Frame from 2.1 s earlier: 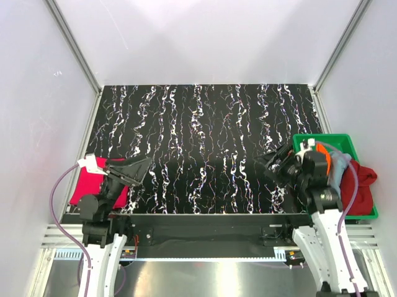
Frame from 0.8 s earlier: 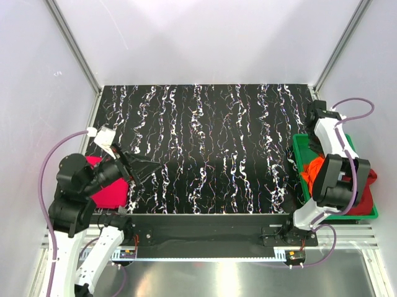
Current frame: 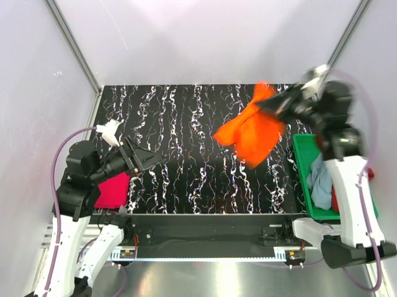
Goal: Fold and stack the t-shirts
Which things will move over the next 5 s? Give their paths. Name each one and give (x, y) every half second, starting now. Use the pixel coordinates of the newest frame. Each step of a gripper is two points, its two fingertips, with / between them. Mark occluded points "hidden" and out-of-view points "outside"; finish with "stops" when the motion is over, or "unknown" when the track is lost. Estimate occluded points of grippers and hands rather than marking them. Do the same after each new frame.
orange t-shirt: (254, 128) (196, 182) (184, 193) (184, 193) (184, 193) (185, 151) (186, 110) (173, 126) (158, 121) (177, 140) (215, 154)
robot's left gripper: (158, 160)/(165, 156) (160, 171)/(174, 168) (154, 198)/(173, 191) (143, 205)/(157, 194) (155, 197)/(155, 197) (149, 92)/(149, 92) (149, 93)/(149, 93) (156, 111)/(156, 111) (112, 89)/(112, 89) (186, 124)/(186, 124) (248, 171)/(257, 175)
robot's right gripper: (254, 104)/(254, 104) (235, 171)/(243, 183) (202, 192)/(214, 196) (186, 208)/(200, 208) (192, 205)/(193, 205) (204, 93)/(205, 93) (224, 95)/(224, 95) (225, 95)/(226, 95) (179, 39)/(180, 39) (228, 91)/(229, 91) (273, 121)/(276, 122)

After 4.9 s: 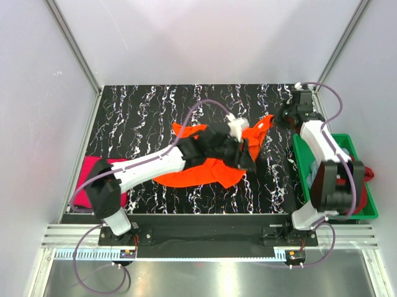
robot's left gripper: (249, 164)/(254, 166) (181, 155)/(192, 153) (156, 173)/(167, 165) (149, 180)/(157, 172) (154, 177)/(155, 176) stops
robot's right gripper: (270, 121)/(271, 121) (277, 123)/(292, 129) (247, 150)/(261, 155) (242, 163)/(252, 168) (236, 162)/(246, 166) (220, 160)/(231, 163) (223, 167)/(231, 168) (240, 180)/(244, 180) (241, 187)/(253, 194) (238, 178)/(249, 185) (248, 187)/(255, 192)

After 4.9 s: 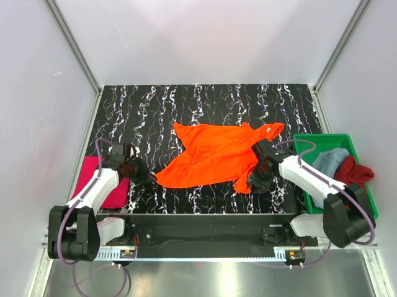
orange t-shirt: (216, 154) (216, 154) (216, 154) (217, 144) (220, 122) (227, 131) (224, 151) (212, 159) (206, 156) (205, 155) (205, 159)
robot's left gripper: (156, 179)/(156, 179) (156, 177)/(156, 177) (156, 177)/(156, 177) (154, 157)/(154, 157) (133, 98)/(133, 98) (82, 96)/(82, 96) (85, 75)/(85, 75) (141, 117)/(141, 117) (147, 104)/(147, 104) (147, 106)/(147, 106) (149, 121)/(149, 121)
robot's right gripper: (247, 187)/(254, 191) (245, 183)/(253, 188) (246, 186)/(249, 188) (253, 159)/(253, 159) (305, 73)/(305, 73) (364, 75)/(364, 75) (364, 51)/(364, 51) (271, 97)/(271, 97) (261, 97)/(261, 97) (258, 101)/(258, 101) (259, 120)/(259, 120)

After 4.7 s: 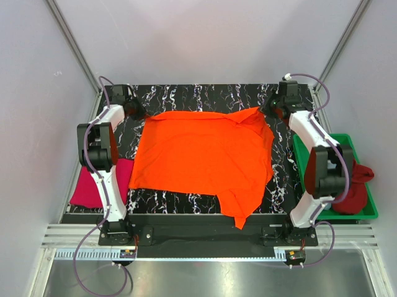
orange t-shirt: (205, 157) (205, 161) (205, 165) (205, 165) (205, 165) (205, 165) (205, 166) (205, 166) (205, 166) (205, 165) (206, 163)
robot's left gripper: (150, 115)/(150, 115) (146, 124)/(146, 124) (141, 135)/(141, 135) (140, 141)/(140, 141) (140, 143)/(140, 143) (141, 145)/(141, 145) (141, 143)/(141, 142) (141, 142)/(141, 142) (141, 145)/(141, 145) (140, 110)/(140, 110) (149, 105)/(149, 105)
robot's right gripper: (259, 109)/(259, 109) (258, 135)/(258, 135) (261, 141)/(261, 141) (264, 152)/(264, 152) (264, 158)/(264, 158) (263, 159)/(263, 159) (263, 152)/(263, 152) (261, 172)/(261, 172) (257, 172)/(257, 172) (262, 102)/(262, 102) (258, 92)/(258, 92)

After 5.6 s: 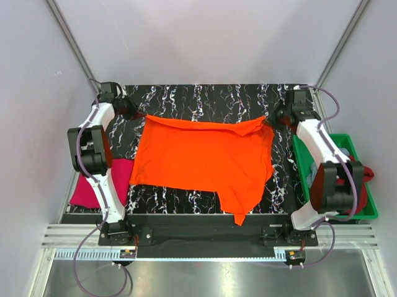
orange t-shirt: (206, 160) (206, 161) (206, 162) (206, 163) (206, 163) (206, 163) (206, 163) (206, 163) (208, 161) (211, 149) (211, 148)
robot's left gripper: (145, 115)/(145, 115) (146, 137)/(146, 137) (144, 140)/(144, 140) (144, 140)/(144, 140) (142, 141)/(142, 141) (139, 143)/(141, 142) (138, 131)/(143, 128) (148, 135)/(151, 132) (150, 133)/(153, 130) (150, 126)/(153, 122) (140, 122)/(145, 118)
robot's right gripper: (263, 122)/(263, 122) (262, 146)/(262, 146) (262, 148)/(262, 148) (258, 166)/(258, 166) (259, 162)/(259, 162) (260, 166)/(262, 167) (260, 127)/(272, 134) (262, 127)/(269, 132) (271, 131)/(271, 131) (272, 113)/(273, 113) (271, 119)/(278, 124)

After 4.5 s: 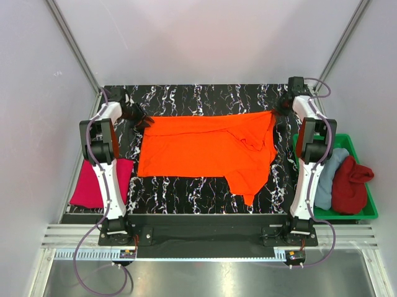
robot's left gripper: (149, 125)/(153, 122) (140, 123)/(146, 119) (144, 134)/(149, 130) (145, 137)/(150, 134) (144, 137)/(149, 133) (170, 142)/(176, 140) (179, 144)/(182, 142) (173, 144)/(176, 142) (171, 144)/(174, 142) stops
robot's right gripper: (272, 112)/(273, 112) (270, 120)/(277, 126) (256, 146)/(261, 149) (255, 145)/(260, 149) (256, 147)/(261, 151) (250, 137)/(256, 140) (236, 144)/(237, 145) (240, 132)/(241, 133) (238, 131)/(242, 132) (241, 133)/(241, 133) (242, 138)/(242, 138)

